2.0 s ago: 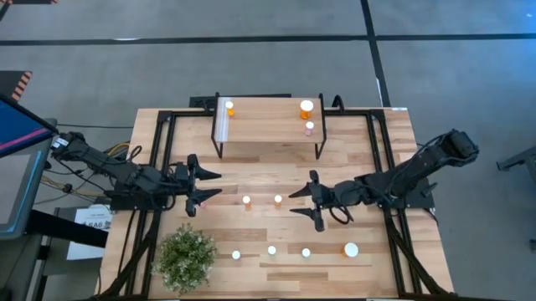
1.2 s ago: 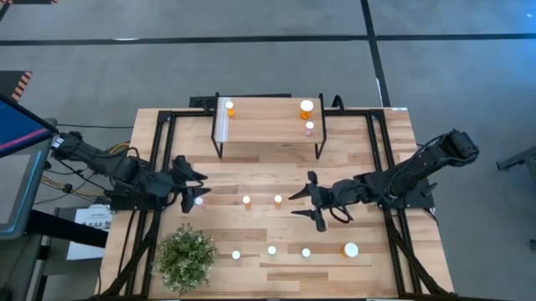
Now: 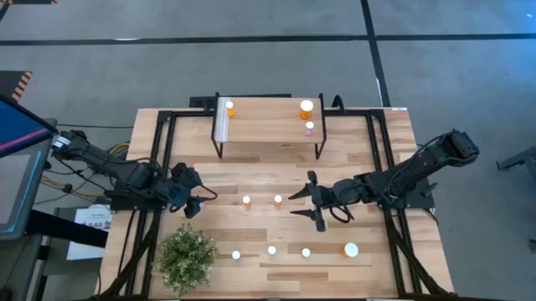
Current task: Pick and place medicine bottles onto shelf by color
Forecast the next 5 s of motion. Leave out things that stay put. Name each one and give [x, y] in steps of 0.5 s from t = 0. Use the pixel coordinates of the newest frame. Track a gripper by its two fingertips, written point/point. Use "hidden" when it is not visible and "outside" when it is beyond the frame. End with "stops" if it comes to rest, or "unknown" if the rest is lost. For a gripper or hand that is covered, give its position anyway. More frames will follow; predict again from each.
pink medicine bottle: [200, 203] hidden hidden hidden hidden [212, 162] [227, 128] hidden hidden hidden [227, 126]
robot's left gripper: [202, 184]/[206, 198] [197, 190]/[203, 203] [193, 192]/[199, 205] [196, 194]/[200, 203] [201, 195]/[202, 198] [211, 161]/[213, 165] [224, 129]/[227, 135] [224, 123]/[226, 128] [224, 121]/[228, 128] [220, 115]/[225, 124] [218, 106]/[223, 118]

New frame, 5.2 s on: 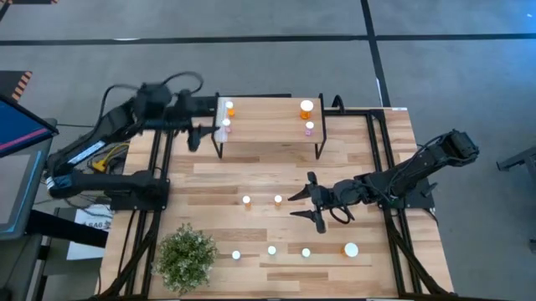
green medicine bottle: hidden hidden hidden hidden hidden hidden [336, 199] [313, 165] [292, 120] hidden hidden
robot's left gripper: [215, 115]/[219, 128] [218, 148]/[219, 162] [222, 166]/[222, 181] stops
robot's right gripper: [290, 213]/[288, 200] [305, 209]/[305, 196] [339, 209]/[343, 198] [347, 201]/[354, 192] [348, 204]/[355, 194] [348, 204]/[354, 196] [343, 203]/[346, 198] [310, 167]/[313, 160] [291, 118]/[295, 111] [287, 114]/[290, 107] [289, 110]/[292, 104]

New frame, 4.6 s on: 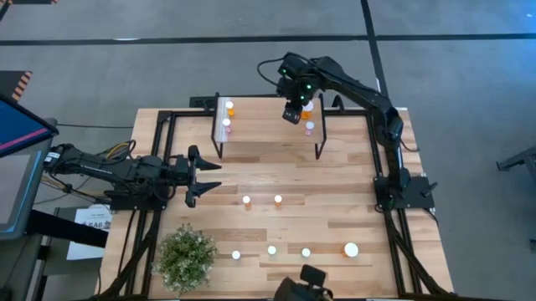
robot's right gripper: [288, 113]/[291, 107] [289, 111]/[292, 105] [289, 111]/[292, 105] [288, 112]/[292, 105] [295, 112]/[299, 104] [298, 110]/[301, 99] [303, 151]/[305, 140] [320, 198]/[319, 188] [299, 208]/[300, 198] [303, 236]/[301, 225] [306, 254]/[304, 243]

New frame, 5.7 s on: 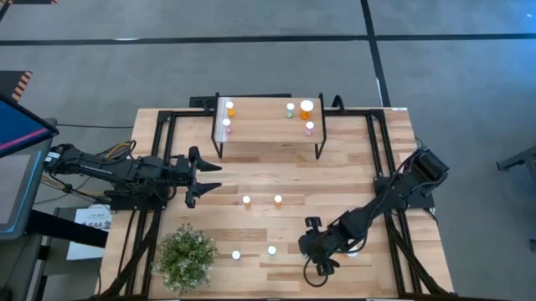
blue medicine bottle: hidden hidden hidden [291, 164] [290, 130] stops
robot's left gripper: [222, 170]/[222, 184] [222, 170]/[222, 184] [222, 169]/[221, 184] [222, 169]/[221, 184] [222, 169]/[222, 183] [222, 169]/[222, 183] [222, 169]/[222, 183] [222, 169]/[222, 183] [222, 170]/[222, 184] [222, 170]/[222, 184] [229, 179]/[229, 192]
robot's right gripper: [307, 257]/[304, 246] [306, 255]/[305, 247] [299, 242]/[297, 234] [290, 160]/[290, 151] [288, 130]/[290, 123] [288, 129]/[289, 122] [289, 130]/[291, 120] [292, 128]/[295, 116] [310, 169]/[310, 157] [330, 213]/[330, 201] [307, 204]/[309, 191]

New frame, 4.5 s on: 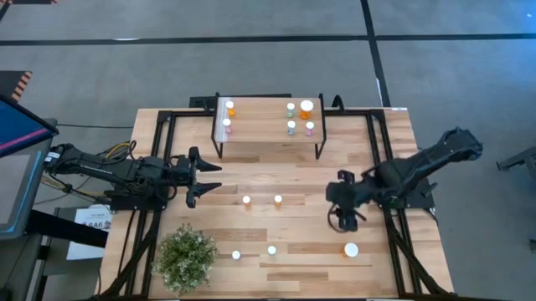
small orange medicine bottle: [247, 202] [247, 202] [247, 202] [247, 202] [247, 202] [247, 200] [246, 167] [246, 146] [247, 129] [247, 111] [247, 109]
robot's left gripper: [222, 170]/[222, 184] [229, 179]/[229, 192] [242, 190]/[241, 204] [246, 194]/[246, 207] [247, 194]/[247, 204] [247, 194]/[248, 199] [246, 169]/[247, 175] [237, 113]/[240, 118] [243, 103]/[246, 107] stops
robot's right gripper: [330, 213]/[330, 201] [307, 204]/[309, 191] [303, 205]/[304, 192] [302, 206]/[303, 193] [303, 207]/[303, 194] [303, 207]/[303, 194] [302, 207]/[302, 194] [301, 207]/[302, 194] stops

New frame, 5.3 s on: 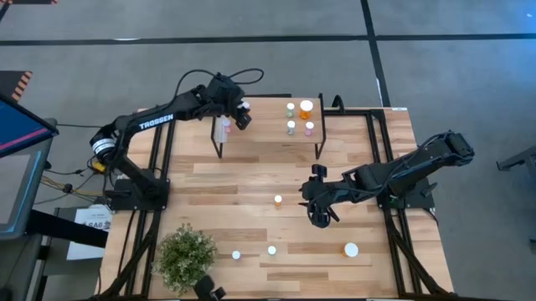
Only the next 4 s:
small orange medicine bottle: [278, 201] [278, 201] [278, 201] [278, 201] [278, 201] [274, 196] [267, 188] [260, 179] [256, 148]
robot's left gripper: [241, 104]/[247, 111] [240, 98]/[246, 107] [231, 123]/[235, 134] [226, 159]/[227, 172] [231, 170]/[232, 182] stops
robot's right gripper: [299, 204]/[299, 191] [299, 204]/[299, 191] [293, 212]/[293, 199] [288, 212]/[288, 199] [278, 207]/[280, 193] [276, 203]/[278, 191] [274, 201]/[275, 195] [263, 195]/[263, 188] [252, 145]/[254, 137]

